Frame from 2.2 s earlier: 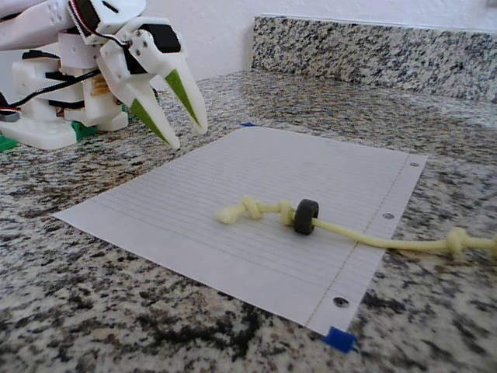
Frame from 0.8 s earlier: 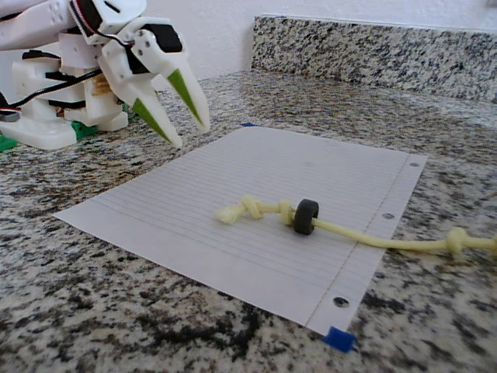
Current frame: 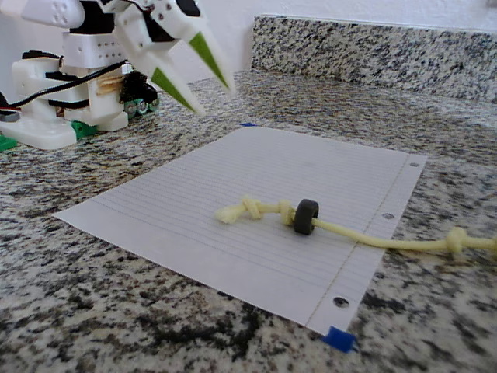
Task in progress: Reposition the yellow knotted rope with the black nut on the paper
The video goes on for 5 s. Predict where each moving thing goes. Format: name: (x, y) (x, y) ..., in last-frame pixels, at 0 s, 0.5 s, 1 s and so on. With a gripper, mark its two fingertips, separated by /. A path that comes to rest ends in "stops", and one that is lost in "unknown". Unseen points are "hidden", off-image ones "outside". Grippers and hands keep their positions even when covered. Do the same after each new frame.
yellow knotted rope: (356, 232) (356, 232) (356, 232) (356, 232) (356, 232) (356, 232) (356, 232) (356, 232) (338, 198) (307, 140) (290, 133)
black hex nut: (306, 217) (306, 217) (306, 217) (306, 217) (306, 217) (306, 217) (306, 217) (306, 217) (312, 207) (323, 192) (306, 190)
white and green gripper: (203, 116)/(233, 96) (213, 133)/(241, 122) (223, 149)/(249, 147) (234, 166)/(257, 173) (239, 182)/(259, 191) (243, 199)/(261, 209) (244, 204)/(259, 216) (241, 201)/(253, 213) (236, 145)/(247, 155) (232, 53)/(244, 62) (231, 45)/(245, 51)

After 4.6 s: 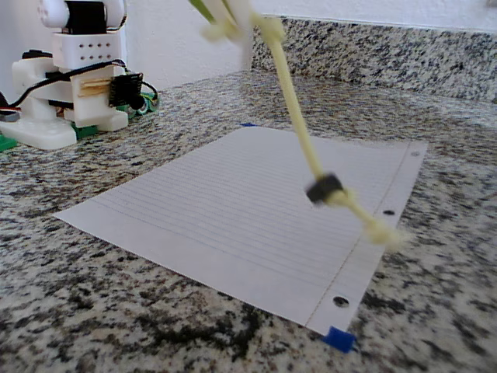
yellow knotted rope: (301, 128) (288, 134) (274, 140) (258, 139) (240, 126) (228, 124) (227, 140) (225, 156) (223, 170) (222, 183) (221, 189)
black hex nut: (325, 189) (302, 190) (279, 191) (259, 187) (243, 176) (230, 174) (220, 184) (210, 195) (207, 198) stops
white and green gripper: (231, 35)/(244, 44) (231, 48)/(245, 53) (231, 60)/(246, 63) (222, 59)/(236, 59) (197, 39)/(211, 33) (187, 38)/(200, 30) (197, 67)/(210, 63) (208, 96)/(221, 95) (211, 111)/(229, 102) (214, 123)/(237, 101) (210, 141)/(242, 118)

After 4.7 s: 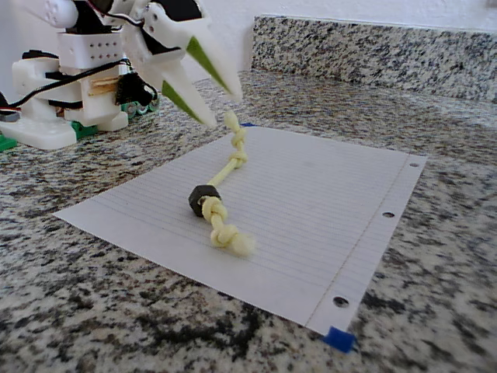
yellow knotted rope: (221, 189) (221, 189) (221, 189) (221, 189) (221, 189) (220, 189) (219, 189) (215, 187) (205, 174) (176, 112) (147, 51)
black hex nut: (205, 200) (205, 200) (205, 200) (205, 200) (205, 200) (206, 200) (205, 200) (203, 200) (197, 191) (177, 142) (157, 94)
white and green gripper: (214, 127)/(240, 101) (207, 150)/(244, 129) (199, 173)/(247, 157) (192, 196)/(251, 185) (195, 214)/(249, 203) (197, 231)/(248, 220) (198, 245)/(244, 234) (192, 240)/(232, 230) (187, 237)/(223, 227) outside outside

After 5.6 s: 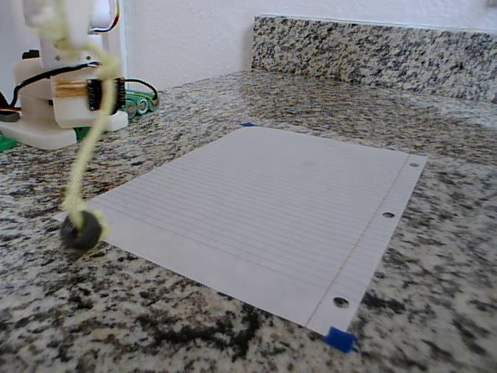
yellow knotted rope: (85, 124) (146, 139) (194, 156) (196, 176) stops
black hex nut: (81, 231) (140, 208) (188, 190) stops
white and green gripper: (59, 37)/(80, 47) (144, 71)/(162, 63) (212, 98)/(233, 76) (217, 103)/(259, 73) (205, 114)/(242, 85) (194, 125)/(225, 96) (187, 136)/(216, 110) (183, 145)/(211, 122) (179, 147)/(205, 128) (176, 148)/(198, 134) (175, 149)/(194, 137)

